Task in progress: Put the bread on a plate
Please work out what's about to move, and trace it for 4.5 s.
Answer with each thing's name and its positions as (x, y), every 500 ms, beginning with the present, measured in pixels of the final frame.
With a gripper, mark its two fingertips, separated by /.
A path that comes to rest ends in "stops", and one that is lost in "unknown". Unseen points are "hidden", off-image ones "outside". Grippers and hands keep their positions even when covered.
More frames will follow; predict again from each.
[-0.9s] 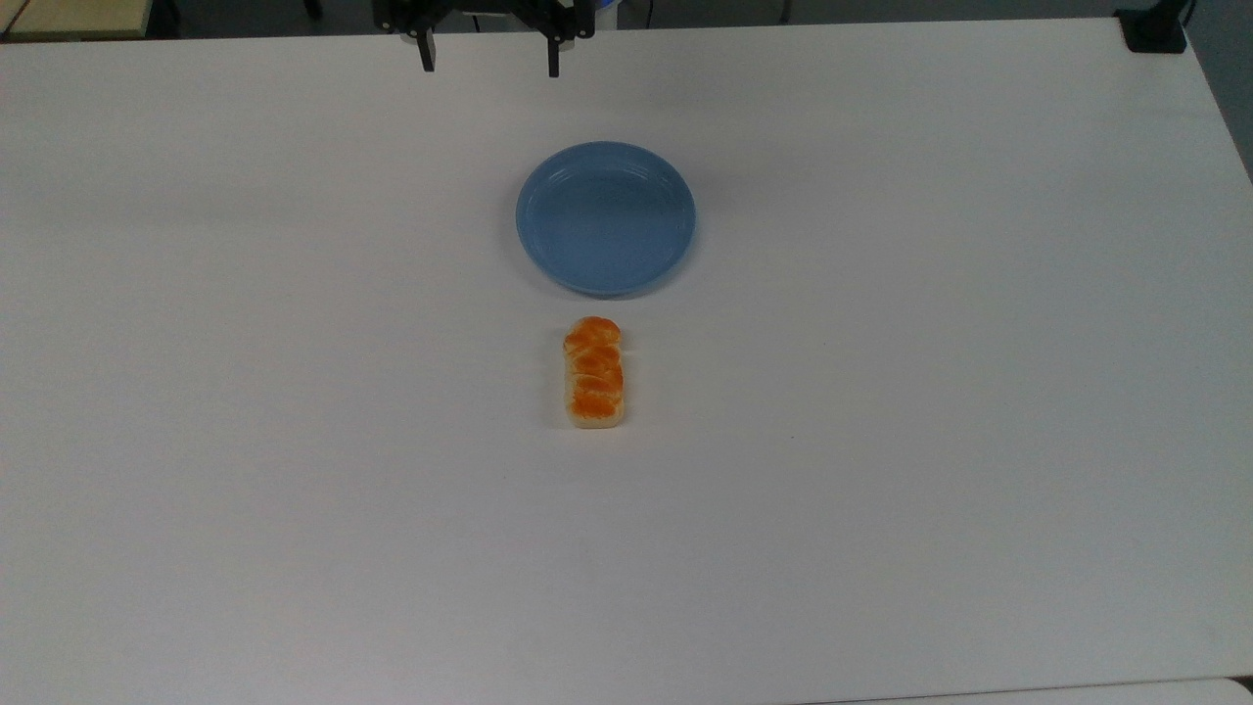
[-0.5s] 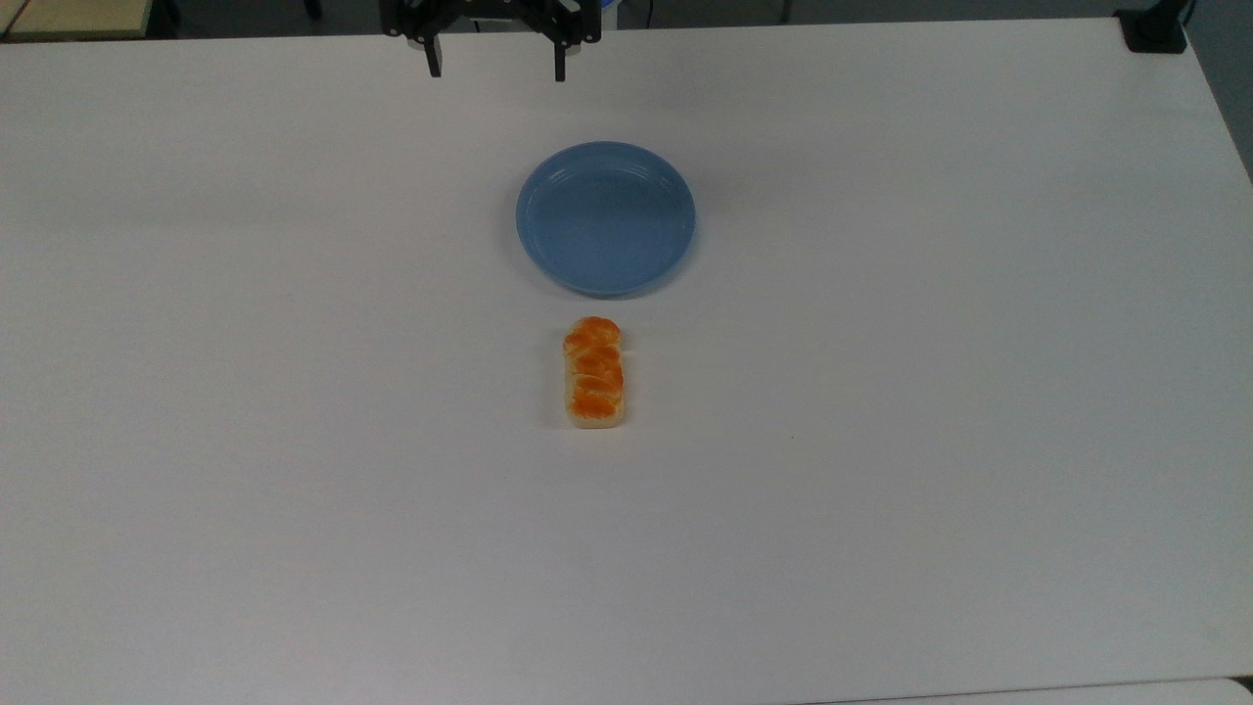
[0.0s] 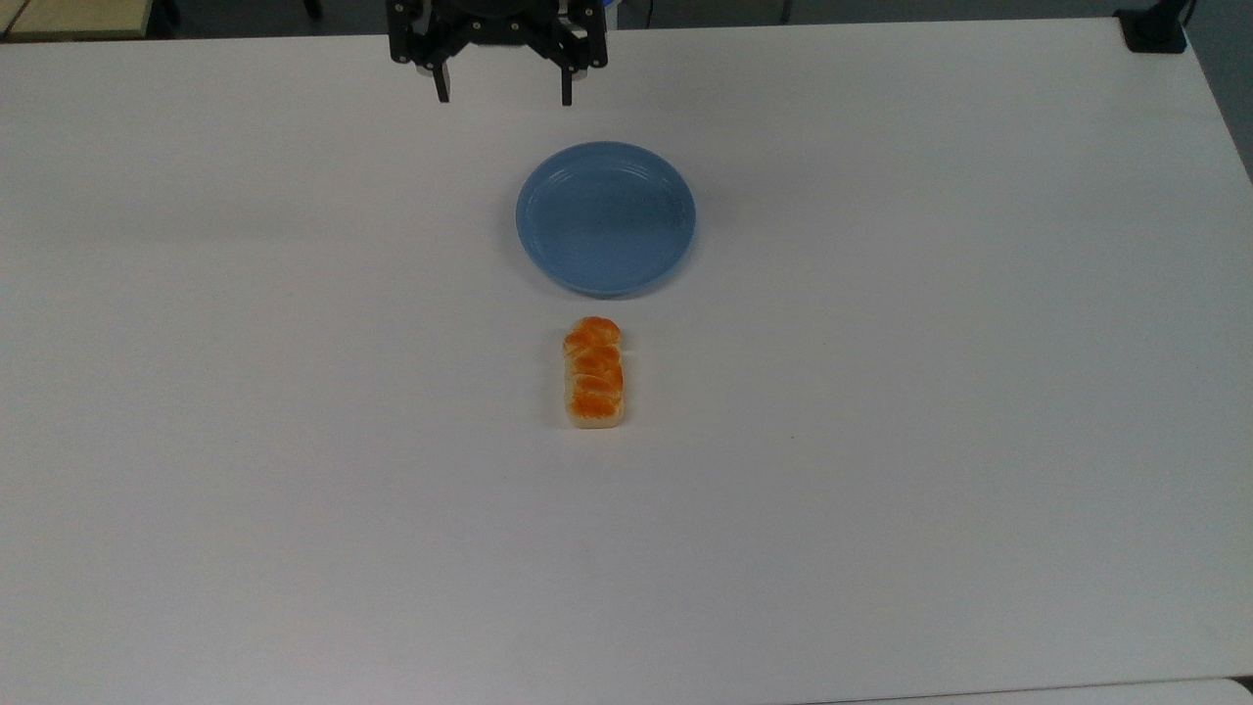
bread roll: (595, 372) (595, 372) (595, 372) (592, 374) (588, 354) (582, 248) (596, 214) stops
gripper: (453, 96)/(559, 98) (535, 259)/(629, 254) (548, 354)/(634, 350) (562, 386)/(626, 385) (569, 372)/(615, 373) (562, 261)/(608, 260) (578, 226)/(620, 223) (582, 225)/(627, 224) (559, 200)/(642, 201) (519, 132)/(615, 138)

